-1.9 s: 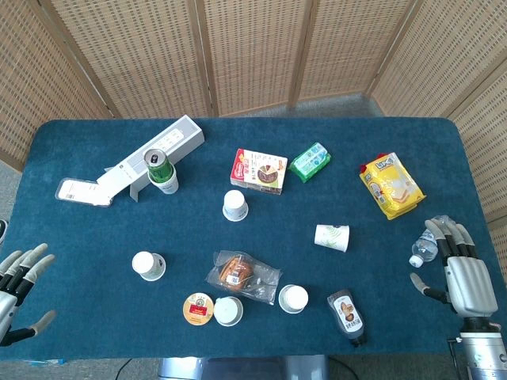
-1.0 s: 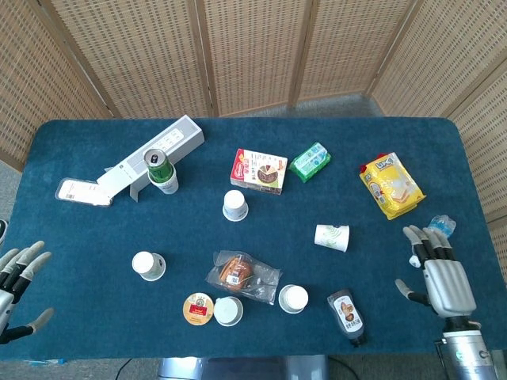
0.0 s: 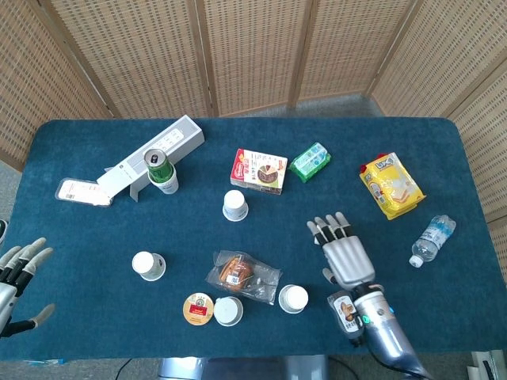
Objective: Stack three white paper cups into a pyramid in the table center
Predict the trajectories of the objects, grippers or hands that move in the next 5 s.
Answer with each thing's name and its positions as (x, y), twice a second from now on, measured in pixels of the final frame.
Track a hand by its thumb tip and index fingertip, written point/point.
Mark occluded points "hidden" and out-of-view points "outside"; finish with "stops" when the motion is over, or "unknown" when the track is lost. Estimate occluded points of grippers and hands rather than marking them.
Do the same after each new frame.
white paper cup with green print: (332, 237) (332, 237) (332, 237) (332, 237) (332, 237) (331, 239) (318, 235) (306, 228) (301, 222) stops
right robot hand: (324, 270)/(308, 222) (326, 262)/(312, 215) (325, 256)/(314, 212) (324, 255)/(317, 213) (329, 253)/(327, 216) (329, 252)/(326, 219) (316, 246)/(315, 216) (302, 239)/(304, 212) (294, 231)/(299, 205) stops

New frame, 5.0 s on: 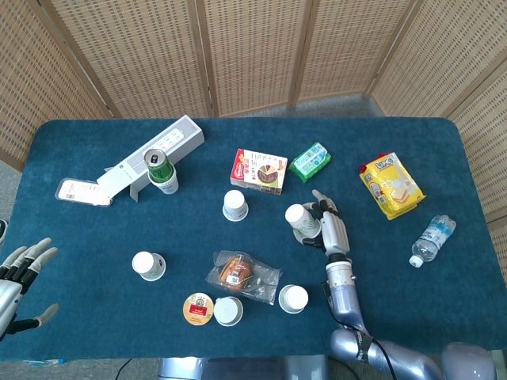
white paper cup with green print: (303, 221) (312, 224) (317, 226) (318, 226) (317, 226) (314, 230) (314, 230) (294, 228) (268, 230) (262, 232) (260, 232)
right robot hand: (295, 230)/(303, 205) (300, 231)/(308, 203) (305, 232)/(312, 199) (313, 237)/(320, 193) (310, 242)/(313, 202) (307, 234)/(308, 210) (309, 232)/(309, 213) (290, 231)/(288, 212) (263, 234)/(261, 213) (255, 235)/(253, 215) (252, 241)/(250, 209)

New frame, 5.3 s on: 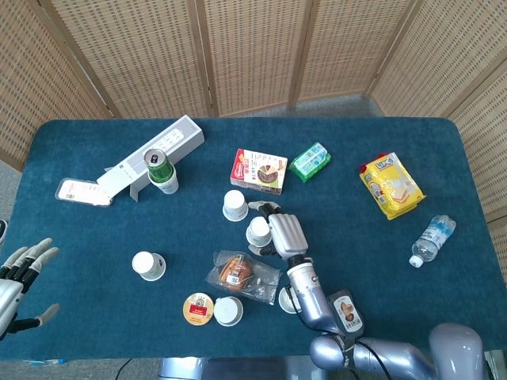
white paper cup: (149, 266) (149, 266) (149, 266) (149, 266) (149, 266) (149, 266) (149, 266) (149, 266) (154, 261) (162, 253) (194, 237)
left robot hand: (59, 305)/(58, 249) (58, 305)/(57, 249) (57, 304)/(55, 249) (56, 305)/(54, 249) (67, 302)/(67, 247) (89, 295)/(95, 243) (119, 287)/(131, 238) (142, 281)/(157, 239) (151, 273)/(163, 240) (160, 264)/(166, 237) (192, 249)/(199, 222)
right robot hand: (250, 246)/(249, 205) (280, 233)/(281, 191) (330, 221)/(337, 180) (368, 236)/(376, 192) (383, 255)/(394, 211) (393, 261)/(407, 218) (396, 260)/(412, 215) (399, 258)/(416, 214) stops

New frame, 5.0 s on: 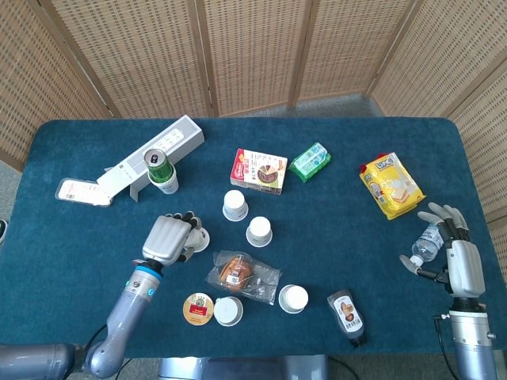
white paper cup: (194, 237) (215, 233) (223, 234) (227, 234) stops
left robot hand: (192, 249)/(199, 222) (214, 245)/(221, 217) (222, 244)/(230, 216) (220, 243)/(231, 209) (209, 235)/(227, 194) (200, 222)/(224, 182) (204, 215)/(230, 179) (214, 214)/(238, 180) (223, 214)/(244, 183) (226, 213)/(240, 188) (222, 208)/(236, 183)

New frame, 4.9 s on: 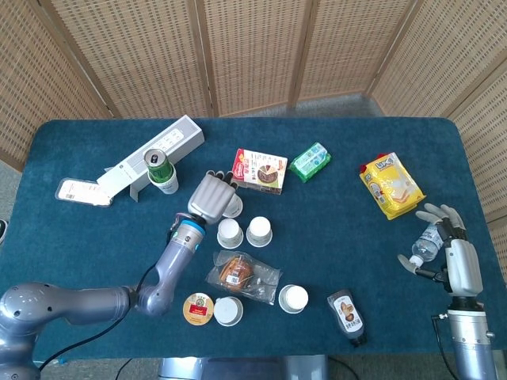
white paper cup: (229, 203) (227, 196) (249, 209) (251, 217) (246, 219) stops
left robot hand: (223, 209)/(237, 184) (219, 202)/(232, 176) (240, 215)/(253, 189) (244, 222)/(257, 196) (240, 225)/(253, 198) (241, 229)/(254, 202) (243, 231)/(259, 204) (238, 230)/(258, 192) (212, 222)/(235, 179) (160, 221)/(182, 174) (92, 239)/(103, 188)

